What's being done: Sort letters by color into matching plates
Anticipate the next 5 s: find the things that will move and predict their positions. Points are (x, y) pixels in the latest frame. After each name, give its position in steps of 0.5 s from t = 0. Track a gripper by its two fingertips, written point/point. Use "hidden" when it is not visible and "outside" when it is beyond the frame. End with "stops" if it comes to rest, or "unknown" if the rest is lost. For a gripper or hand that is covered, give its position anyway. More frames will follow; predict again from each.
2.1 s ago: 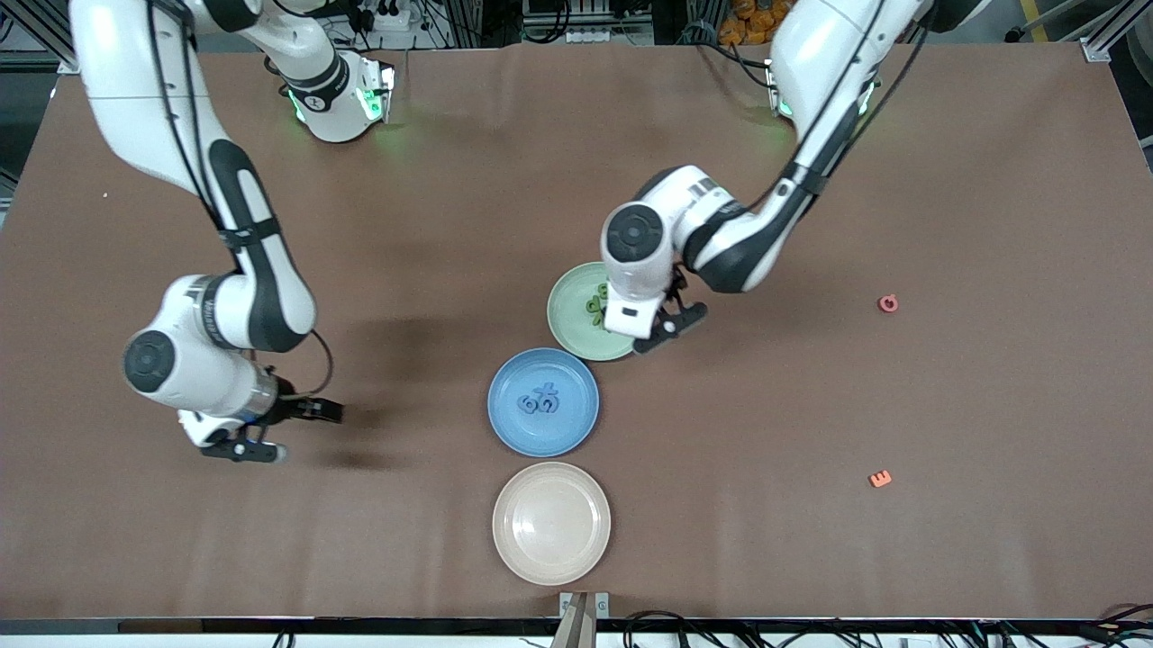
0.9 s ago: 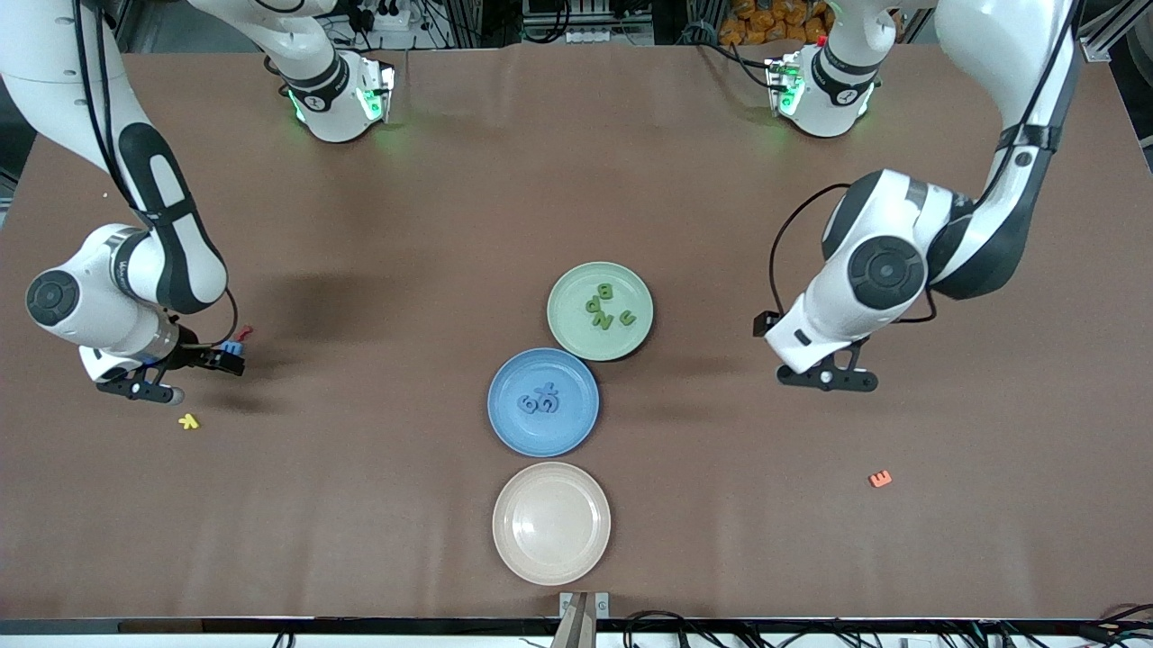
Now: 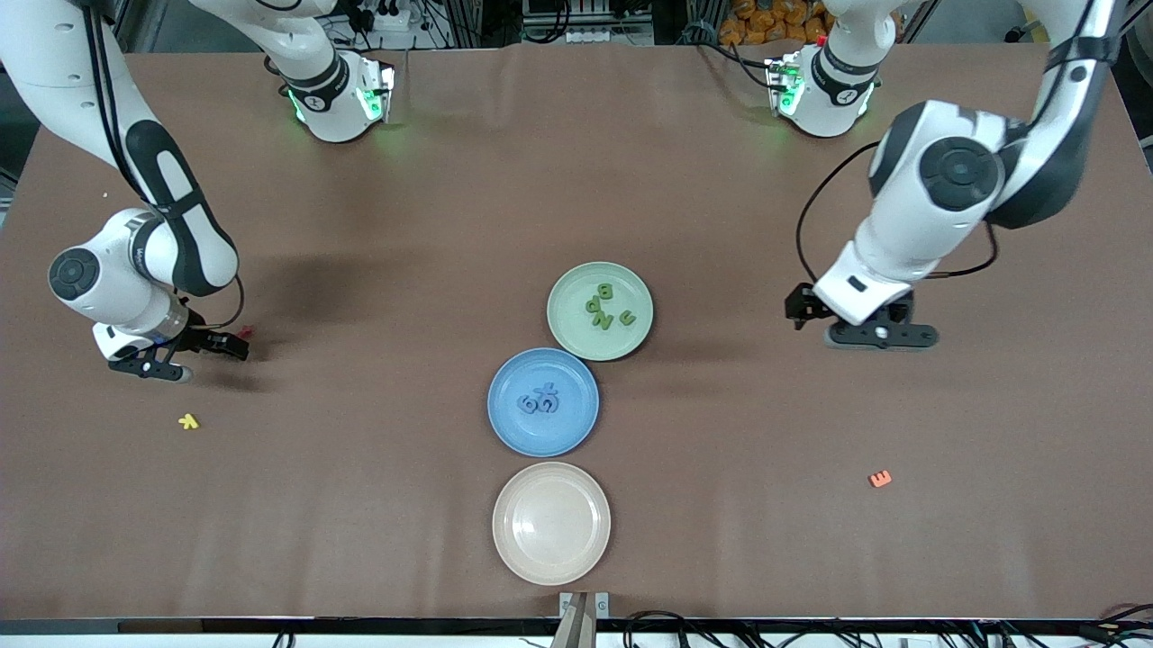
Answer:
blue letter m: hidden hidden (231, 349) (231, 349) (231, 349) (239, 360) (250, 374) (268, 389) (337, 407) (448, 416) (512, 401)
robot's left gripper: (797, 325)/(857, 327) (873, 341)/(940, 337) (937, 341)/(1004, 330) (971, 294)/(1044, 283) (967, 250)/(1038, 246) (994, 256)/(1071, 253) (987, 261)/(1065, 264) (974, 262)/(1051, 267) (971, 262)/(1049, 268) (970, 262)/(1048, 268) (980, 263)/(1058, 268)
robot's right gripper: (200, 348)/(243, 355) (207, 346)/(245, 352) (212, 346)/(243, 350) (218, 346)/(240, 348) (221, 346)/(239, 348) (220, 349)/(239, 351) (218, 366)/(238, 368) (258, 389)/(277, 392) (332, 406)/(350, 409) (440, 414)/(460, 418) (511, 398)/(530, 400)

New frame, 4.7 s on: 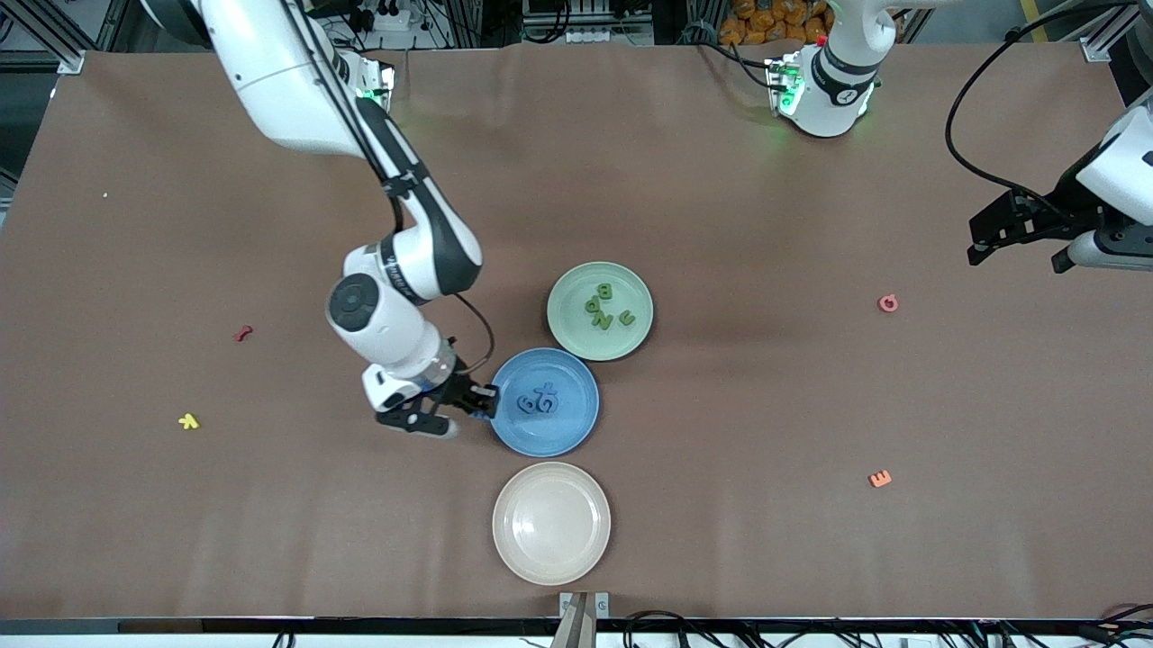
blue letter m: (485, 410) (523, 397) (528, 408) stops
robot's right gripper: (470, 410)/(490, 413) (514, 396)/(534, 398) (485, 407)/(531, 407) (394, 439)/(441, 441) (273, 456)/(321, 461) (169, 429)/(222, 434) (90, 352)/(152, 356) (33, 284)/(104, 287) (41, 257)/(114, 260) (60, 278)/(134, 284) (82, 280)/(155, 287)

